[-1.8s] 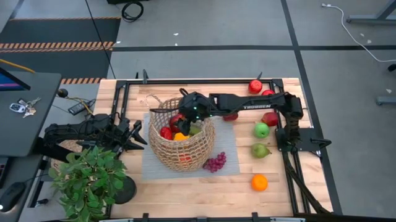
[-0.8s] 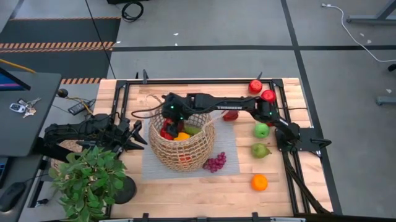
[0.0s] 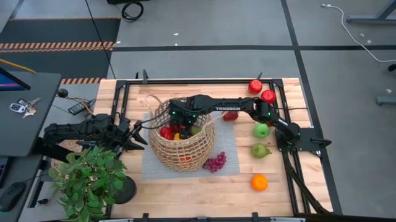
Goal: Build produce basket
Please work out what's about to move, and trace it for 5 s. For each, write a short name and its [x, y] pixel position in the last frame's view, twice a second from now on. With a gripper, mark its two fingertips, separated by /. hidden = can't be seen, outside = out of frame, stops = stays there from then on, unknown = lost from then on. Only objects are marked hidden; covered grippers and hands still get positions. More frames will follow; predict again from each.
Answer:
robot's right gripper: [181, 134]/[183, 124] [178, 126]/[181, 113] [190, 126]/[193, 109] [216, 152]/[219, 134] [238, 171]/[242, 155] [252, 186]/[257, 171] [257, 192]/[263, 177] [258, 190]/[262, 175] stops

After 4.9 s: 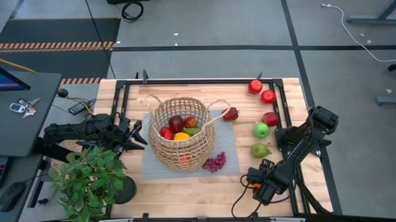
orange: [259, 183] [255, 180] [250, 177] [228, 167] [207, 142] [200, 120] [200, 116] [200, 113] [199, 113] [198, 112] [197, 111]
robot's right gripper: [256, 189]/[260, 175] [256, 189]/[259, 177] [251, 187]/[255, 175] [225, 175]/[227, 161] [203, 147]/[207, 132] [196, 126]/[202, 111] [198, 126]/[198, 109] [202, 120]/[195, 110] [199, 123]/[196, 106] [193, 116]/[202, 105] [189, 111]/[199, 106]

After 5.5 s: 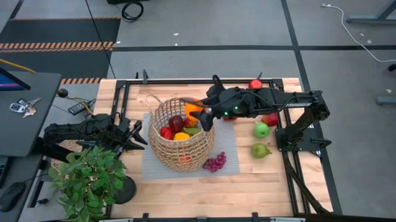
orange: [195, 110] [181, 118] [175, 121] [175, 121] [168, 122] [166, 124] stops
robot's right gripper: [190, 114]/[198, 103] [179, 116]/[187, 106] [169, 126]/[173, 118] [173, 126]/[177, 114] [162, 126]/[166, 115] [166, 127]/[171, 116] [165, 119]/[172, 106] [186, 109]/[194, 94] [221, 124]/[229, 110] [235, 145]/[242, 131] [261, 150]/[270, 137]

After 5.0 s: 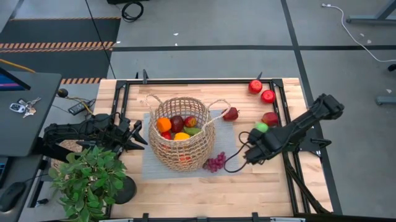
green pear: hidden [260, 150] [260, 150] [260, 151] [258, 152] [239, 148] [221, 136] [216, 120] [217, 110] [217, 107] [215, 113]
robot's right gripper: [261, 150]/[270, 137] [256, 152]/[267, 140] [252, 157]/[262, 146] [253, 159]/[263, 150] [252, 160]/[261, 151] [228, 157]/[235, 145] [208, 144]/[211, 127] [205, 132]/[209, 115] [208, 119]/[211, 106] [206, 118]/[212, 101] [205, 115]/[212, 103]

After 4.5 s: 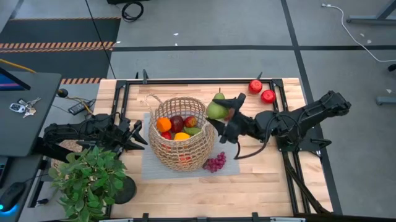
green pear: [217, 107] [215, 113] [213, 119] [210, 118] [190, 117] [172, 122] [176, 130] [177, 134] stops
robot's right gripper: [206, 118]/[212, 101] [205, 115]/[212, 103] [206, 115]/[207, 111] [204, 116]/[207, 106] [180, 115]/[184, 107] [161, 125]/[168, 117] [163, 133]/[168, 123] [166, 135]/[170, 124] [176, 114]/[182, 100] [211, 125]/[217, 111] [224, 139]/[231, 126]

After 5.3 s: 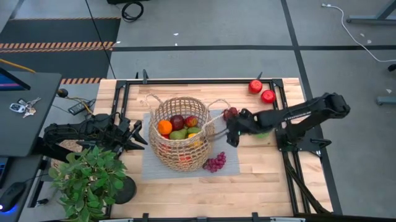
red apple with yellow patches: [230, 114] [230, 114] [229, 114] [230, 114] [232, 115] [234, 116] [236, 112] [242, 100] [254, 100] [246, 107] [217, 109]
robot's right gripper: [226, 134]/[233, 122] [223, 118]/[228, 106] [222, 117]/[227, 106] [222, 120]/[226, 109] [220, 117]/[226, 105] [227, 121]/[232, 110] [226, 116]/[231, 107] [231, 103]/[236, 94] [254, 103]/[249, 89] [241, 113]/[239, 96] [201, 116]/[205, 99]

